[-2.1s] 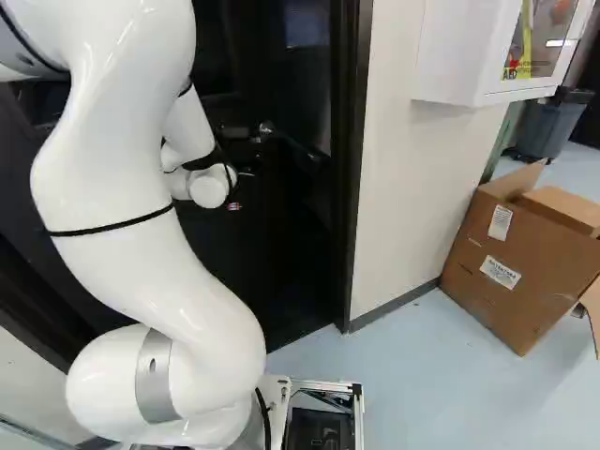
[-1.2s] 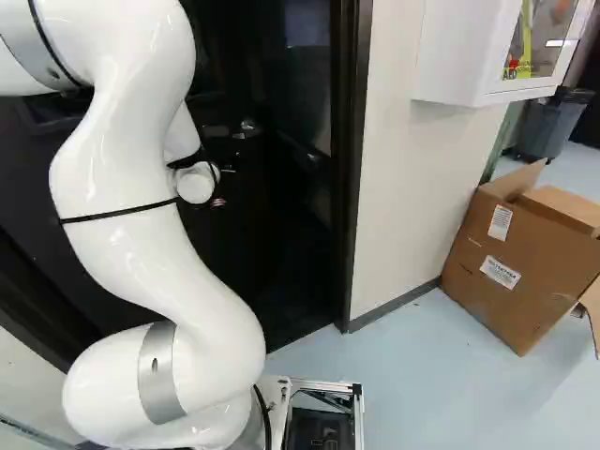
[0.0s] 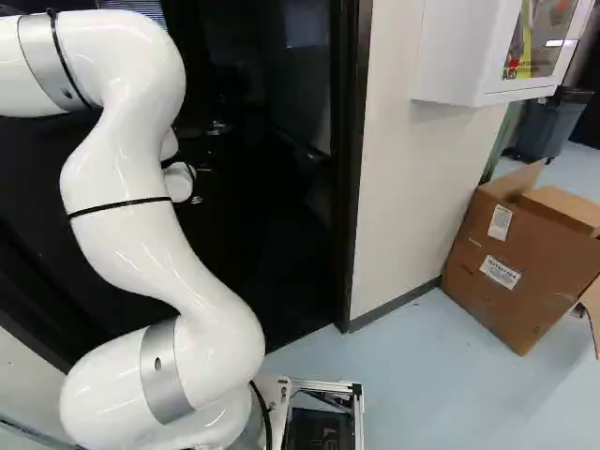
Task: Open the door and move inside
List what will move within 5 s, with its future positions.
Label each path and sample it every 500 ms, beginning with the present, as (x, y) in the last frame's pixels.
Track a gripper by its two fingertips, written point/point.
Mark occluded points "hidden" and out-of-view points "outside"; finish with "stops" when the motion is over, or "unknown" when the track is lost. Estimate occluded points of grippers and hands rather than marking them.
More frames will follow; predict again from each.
dark door with metal handle: (126, 172) (118, 172) (111, 172) (103, 173) (93, 175) (82, 179) (73, 184) (67, 188) (63, 192) stops
black robot gripper: (194, 147)/(202, 147) (182, 149)/(190, 149) (171, 150)/(178, 150) (158, 152)/(165, 152) (140, 155)/(147, 155) (123, 159)/(130, 159) (110, 161)/(118, 161) (110, 162)/(117, 162) (110, 162)/(117, 162) (114, 162)/(122, 162) (119, 161)/(127, 161)

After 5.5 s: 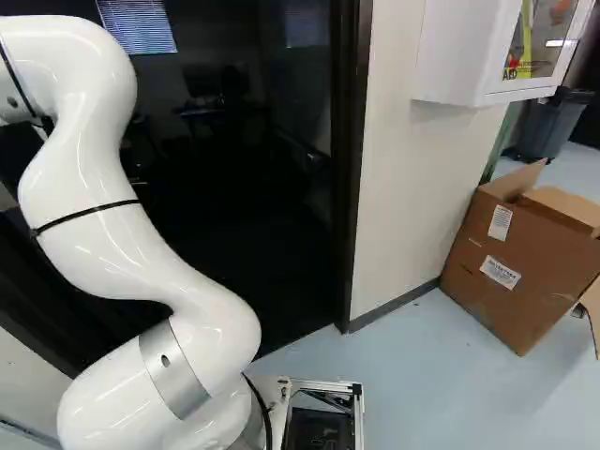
black robot gripper: (124, 160)/(131, 160) (133, 160)/(141, 160) (143, 161)/(150, 161) (153, 162)/(161, 162) (163, 163)/(171, 163) (173, 164)/(181, 164) (184, 164)/(192, 164) (195, 165)/(203, 165) (210, 166)/(219, 166) (225, 167)/(234, 167) (240, 168)/(249, 168)

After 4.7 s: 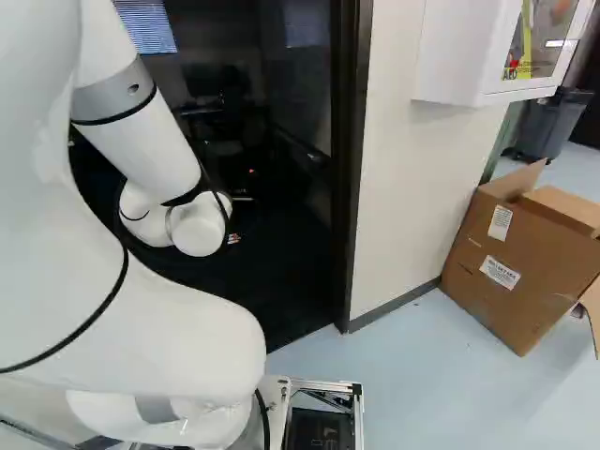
dark door with metal handle: (60, 197) (60, 197) (60, 197) (60, 197) (62, 195) (76, 188) (107, 172) (122, 170) (125, 175) (110, 189) (95, 208)
black robot gripper: (231, 168)/(240, 168) (246, 167)/(255, 167) (260, 167)/(270, 167) (267, 167)/(277, 167) stops

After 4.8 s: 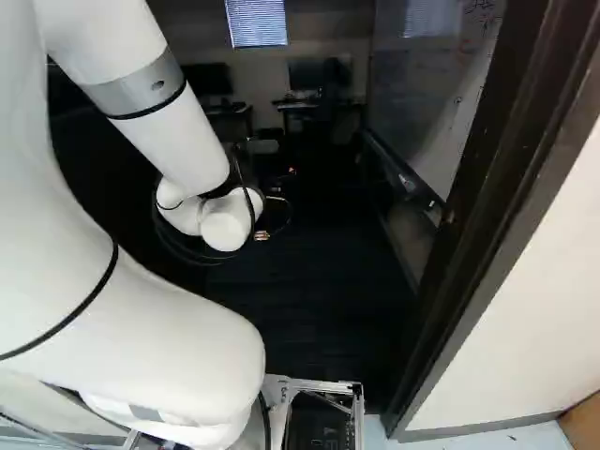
dark door with metal handle: (101, 198) (85, 224) (76, 255) (68, 281) (60, 303) (54, 331) (51, 360) (48, 385) (46, 402) (45, 407) (45, 407)

